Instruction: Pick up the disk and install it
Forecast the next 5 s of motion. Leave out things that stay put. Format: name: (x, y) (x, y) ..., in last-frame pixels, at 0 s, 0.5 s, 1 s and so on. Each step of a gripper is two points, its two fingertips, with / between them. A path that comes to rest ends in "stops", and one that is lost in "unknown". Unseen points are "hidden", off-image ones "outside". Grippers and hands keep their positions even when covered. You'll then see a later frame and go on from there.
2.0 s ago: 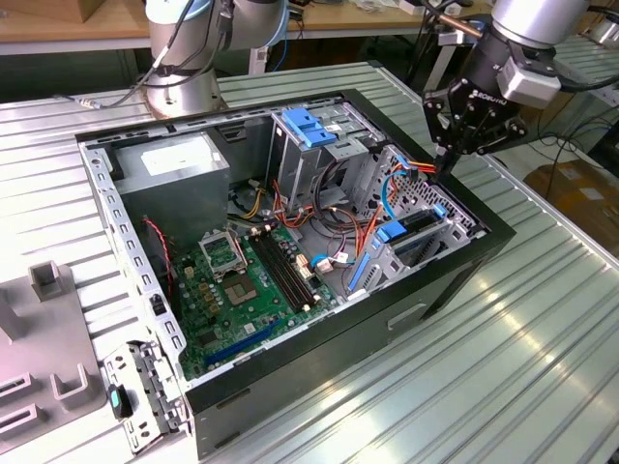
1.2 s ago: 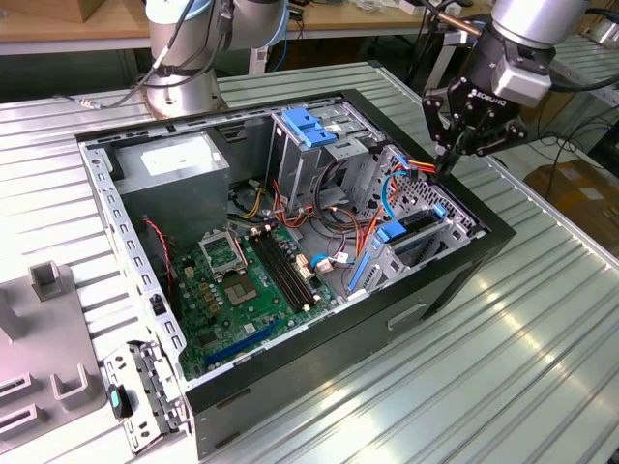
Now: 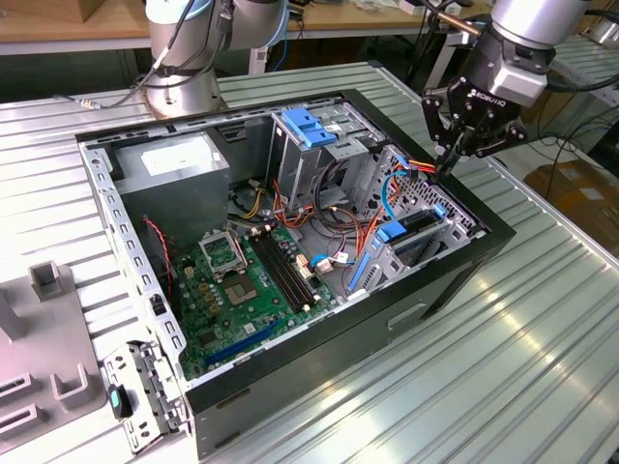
gripper: (442, 167)/(447, 169) (440, 168)/(445, 169) (439, 168)/(444, 170) (438, 169)/(442, 171) (436, 170)/(441, 173) (434, 171)/(439, 174) (434, 172)/(438, 175) (433, 173)/(438, 175) (432, 174)/(436, 177) (426, 176)/(430, 179) (425, 177)/(429, 179)

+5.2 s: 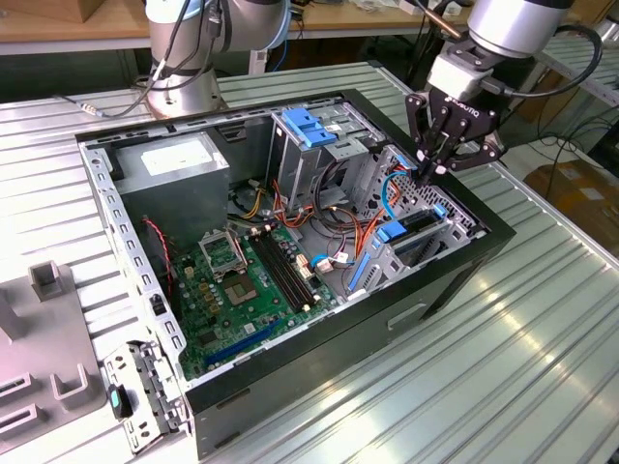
red and orange power cable: (405, 176) (405, 176) (405, 176) (406, 177) (406, 178) (406, 180) (407, 182) (407, 185) stops
gripper: (425, 177)/(429, 179) (425, 177)/(429, 179) (425, 177)/(429, 179) (425, 177)/(429, 180) (427, 180)/(431, 183) (429, 183)/(433, 187) (429, 186)/(433, 189) (431, 190)/(434, 194) (431, 194)/(434, 197) (431, 198)/(434, 201) (430, 199)/(434, 203)

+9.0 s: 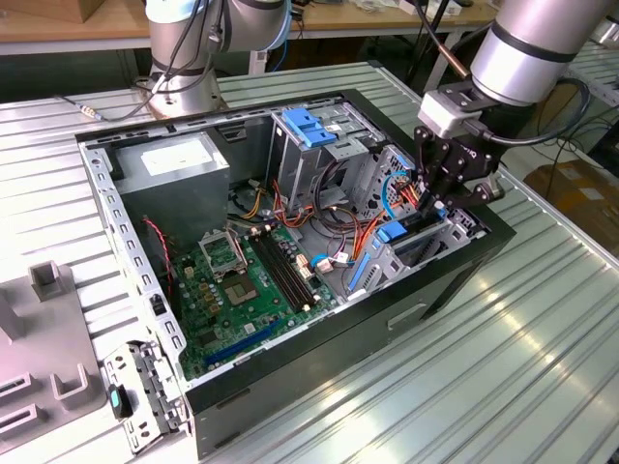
gripper: (427, 209)/(431, 213) (428, 203)/(435, 210) (432, 206)/(432, 206) (432, 206)/(432, 206) (432, 206)/(432, 206) (432, 206)/(432, 207) (426, 209)/(426, 209) (425, 208)/(425, 208) (431, 198)/(432, 198) (438, 185)/(438, 185) (428, 176)/(429, 176)

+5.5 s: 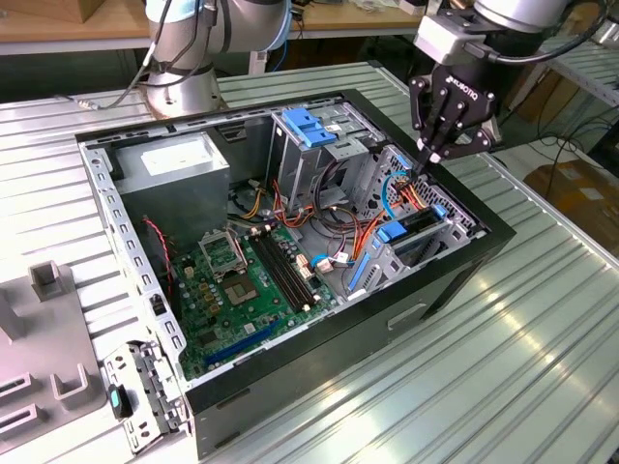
gripper: (424, 170)/(424, 170) (416, 162)/(416, 162) (416, 163)/(416, 163) (413, 164)/(421, 170) (412, 164)/(420, 170) (410, 169)/(417, 175) (413, 173)/(413, 173) (413, 173)/(416, 176) (411, 173)/(419, 179) (414, 176)/(417, 179) (416, 179)/(419, 182)

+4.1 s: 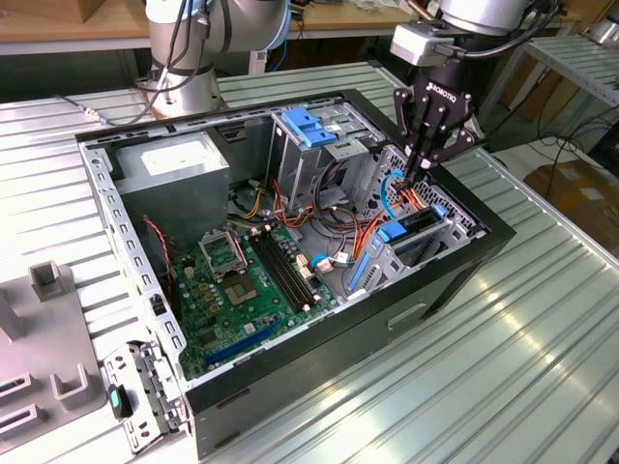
gripper: (412, 174)/(418, 179) (414, 177)/(417, 179) (416, 180)/(419, 182) (416, 182)/(419, 184) (415, 184)/(418, 187) (417, 187)/(420, 190) (414, 190)/(417, 193) (414, 193)/(417, 197) (419, 201)/(422, 204) stops

